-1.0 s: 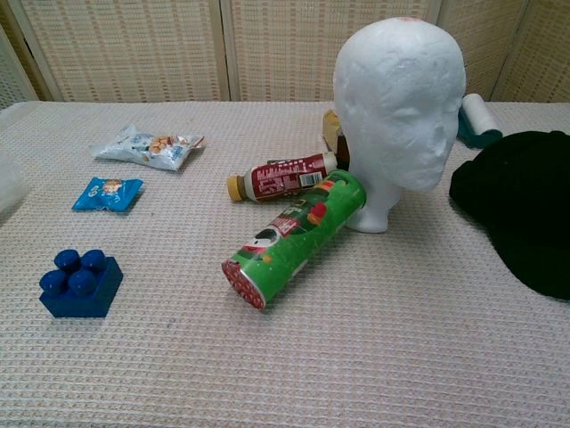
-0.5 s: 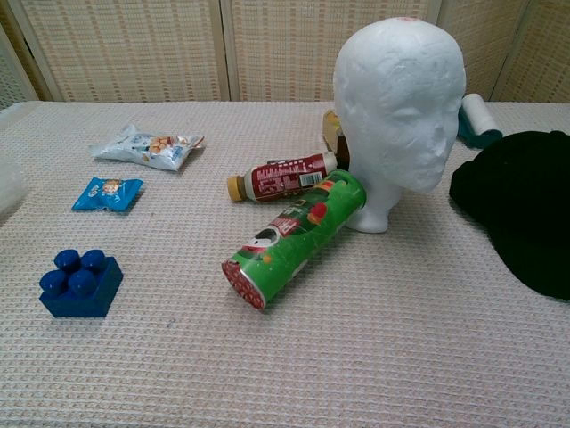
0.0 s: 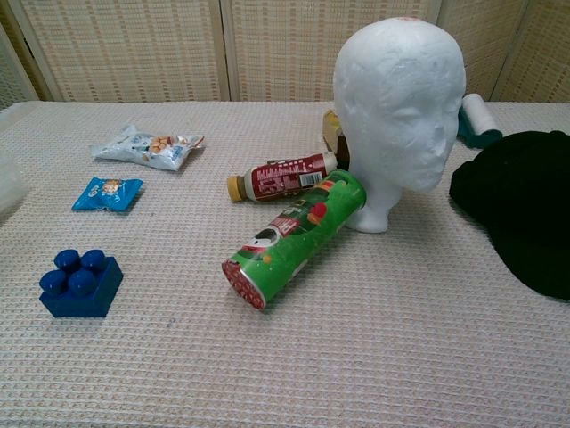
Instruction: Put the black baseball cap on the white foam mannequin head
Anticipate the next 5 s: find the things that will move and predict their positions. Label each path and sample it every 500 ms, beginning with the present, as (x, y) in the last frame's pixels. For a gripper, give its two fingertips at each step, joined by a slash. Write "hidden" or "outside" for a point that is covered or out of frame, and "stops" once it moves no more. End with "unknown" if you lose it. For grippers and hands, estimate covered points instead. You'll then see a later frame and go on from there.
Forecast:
black baseball cap: (533, 205) (533, 205) (533, 205) (531, 202) (528, 195) (539, 152) (554, 112) (536, 48) (475, 14) (404, 15) (404, 38)
robot gripper: outside outside outside outside outside outside outside outside outside (475, 10)/(470, 28) (491, 55)/(485, 86)

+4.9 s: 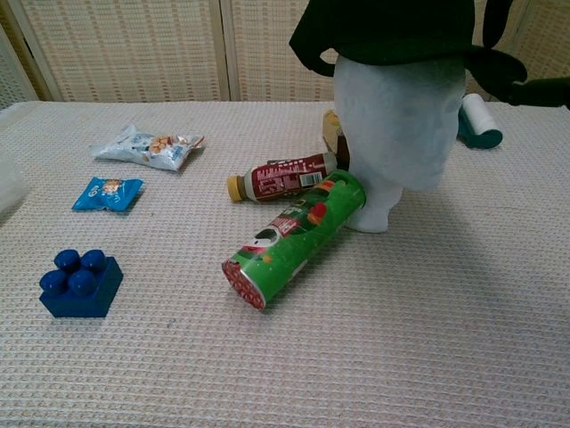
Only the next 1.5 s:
black baseball cap: (403, 34) (411, 55) (419, 68) (419, 68)
robot gripper: (488, 48)/(481, 78) (505, 83)/(501, 114) (568, 93)/(556, 140) outside

